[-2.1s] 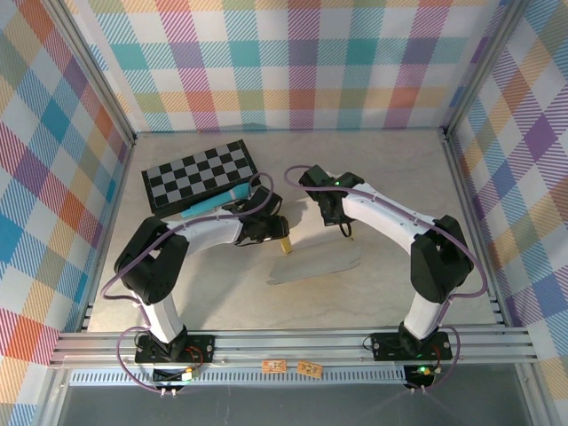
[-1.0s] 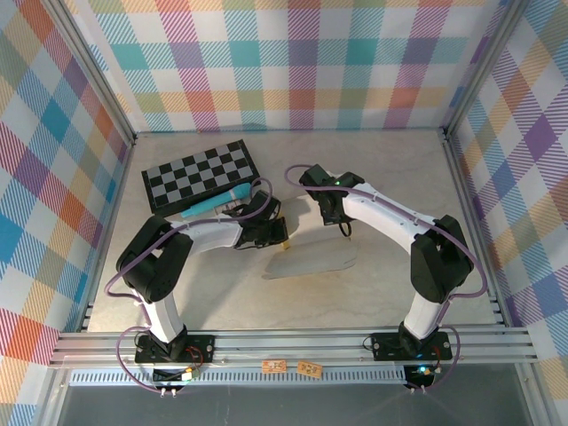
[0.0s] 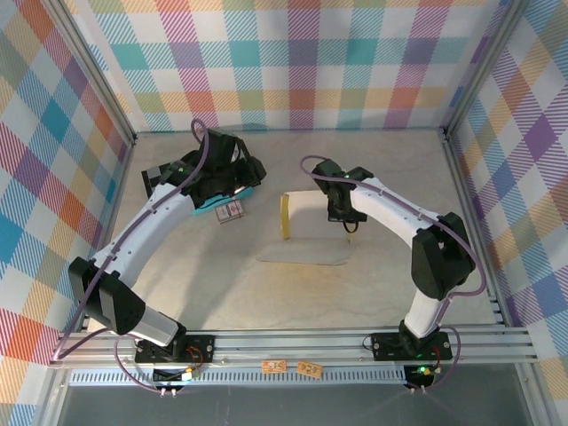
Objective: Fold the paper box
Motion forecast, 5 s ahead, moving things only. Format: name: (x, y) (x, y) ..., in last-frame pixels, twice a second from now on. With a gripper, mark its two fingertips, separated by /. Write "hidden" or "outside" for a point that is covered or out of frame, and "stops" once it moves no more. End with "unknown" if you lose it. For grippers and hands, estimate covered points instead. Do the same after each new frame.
yellow paper box: (311, 229) (316, 232) (317, 233) (316, 234) (317, 237) (320, 239) (319, 240) (324, 239) (322, 233) stops
robot's left gripper: (246, 182)/(261, 173) (255, 191)/(271, 181) (273, 197)/(285, 180) (280, 202)/(291, 188) (284, 208)/(291, 198) (287, 212)/(291, 206) (282, 215)/(293, 200) (267, 172)/(280, 157) (254, 184)/(271, 174) (260, 208)/(279, 203) (271, 221)/(292, 219)
robot's right gripper: (351, 215)/(352, 215) (356, 225)/(357, 225) (355, 221)/(356, 221) (354, 221)/(355, 221) (354, 223)/(355, 223) (356, 226)/(356, 226) (356, 228)/(357, 228) (356, 252)/(356, 252) (331, 248)/(335, 266) (355, 210)/(369, 222) (348, 230)/(361, 233)

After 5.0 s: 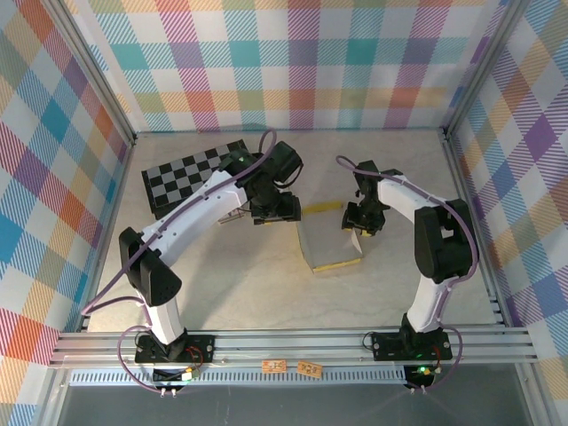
yellow paper box: (323, 233) (324, 218) (328, 225) (325, 225) (325, 225) (326, 225) (322, 217) (311, 209) (304, 207) (300, 208) (300, 211)
robot's left gripper: (271, 221)/(292, 219) (263, 203)/(284, 201) (249, 197)/(270, 193) (253, 214)/(271, 214) (263, 216)/(280, 219) (272, 215)/(285, 218) (279, 205)/(284, 206) (276, 196)/(276, 196) (274, 188)/(274, 188) (269, 195)/(270, 195) (268, 199)/(269, 199)
robot's right gripper: (348, 230)/(361, 233) (350, 237)/(353, 238) (340, 263)/(342, 267) (353, 210)/(365, 223) (365, 202)/(378, 204) (354, 198)/(363, 197) (354, 195)/(357, 194) (343, 191)/(343, 191) (336, 191)/(336, 191) (332, 197)/(332, 197) (331, 199)/(332, 199)

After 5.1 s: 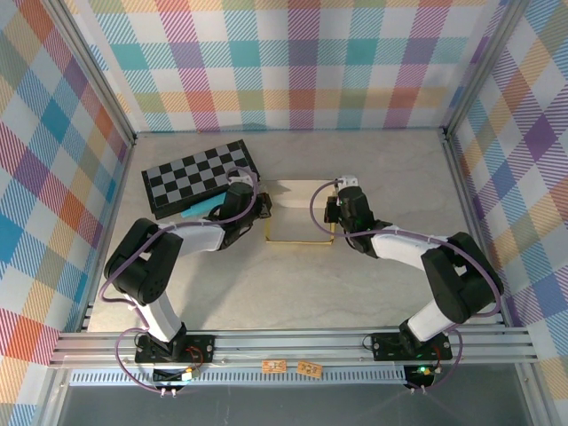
robot's left gripper: (268, 199)/(268, 199) (269, 204)/(269, 204) (269, 209)/(269, 209) (271, 215)/(271, 215) (273, 214)/(273, 214) (273, 214)/(273, 214) (274, 213)/(274, 213) (275, 213)/(275, 213) (276, 212)/(276, 212) (269, 224)/(278, 223) (273, 227)/(281, 224)
robot's right gripper: (331, 199)/(332, 199) (332, 205)/(332, 205) (332, 211)/(332, 211) (334, 223)/(339, 222) (337, 217)/(353, 220) (321, 186)/(328, 200) (324, 192)/(328, 207) (331, 192)/(336, 209) (325, 204)/(327, 212) (323, 207)/(323, 209) (321, 212)/(321, 214)

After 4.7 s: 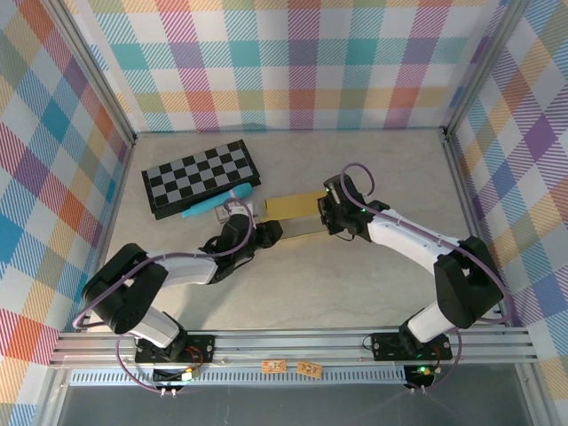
robot's left gripper: (271, 228)/(280, 226) (258, 205)/(267, 197) (266, 217)/(274, 209) (267, 222)/(274, 214) (271, 217)/(273, 214) (271, 223)/(273, 221) (270, 223)/(272, 221) (271, 222)/(273, 220) (271, 222)/(273, 220) (271, 222)/(273, 220) (264, 228)/(272, 224)
robot's right gripper: (321, 210)/(322, 212) (321, 212)/(321, 214) (322, 214)/(323, 216) (320, 214)/(321, 216) (320, 216)/(321, 218) (321, 211)/(335, 226) (336, 212)/(349, 220) (325, 217)/(335, 223) (326, 222)/(337, 228) (325, 224)/(333, 229) (326, 226)/(328, 228)

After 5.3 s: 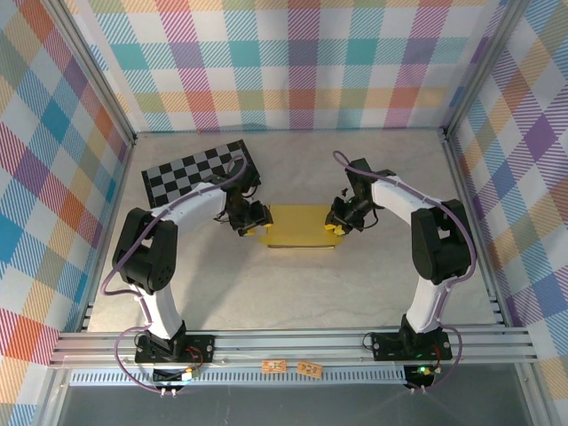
robot's left gripper: (255, 232)/(268, 226) (258, 227)/(271, 222) (264, 226)/(275, 221) (270, 227)/(276, 225) (275, 227)/(279, 225) (273, 227)/(281, 225) (273, 226)/(281, 223) (276, 226)/(286, 221) (271, 217)/(283, 213) (270, 223)/(281, 219) (276, 222)/(281, 220)
robot's right gripper: (328, 228)/(332, 231) (330, 225)/(342, 231) (333, 225)/(346, 231) (336, 232)/(344, 236) (336, 233)/(341, 235) (336, 233)/(340, 235) (338, 233)/(341, 235) (336, 232)/(338, 233) stops

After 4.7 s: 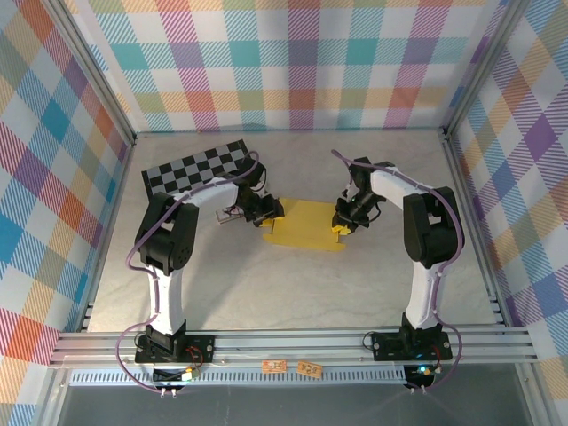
yellow paper box: (306, 225) (306, 225) (308, 224) (311, 224) (311, 225) (310, 223) (303, 219) (307, 216) (313, 213) stops
robot's left gripper: (273, 223)/(282, 219) (276, 222)/(280, 220) (277, 223)/(280, 222) (280, 225)/(282, 224) (281, 226)/(282, 225) (279, 227)/(280, 226) (265, 225)/(275, 219) (267, 204)/(279, 210) (288, 217)/(297, 235) (290, 207)/(299, 226) (286, 207)/(296, 230)
robot's right gripper: (334, 232)/(337, 233) (334, 232)/(337, 233) (332, 228)/(341, 232) (344, 206)/(355, 214) (340, 215)/(349, 226) (325, 220)/(334, 230) (321, 213)/(326, 222) (335, 205)/(337, 215) (338, 208)/(341, 217) stops

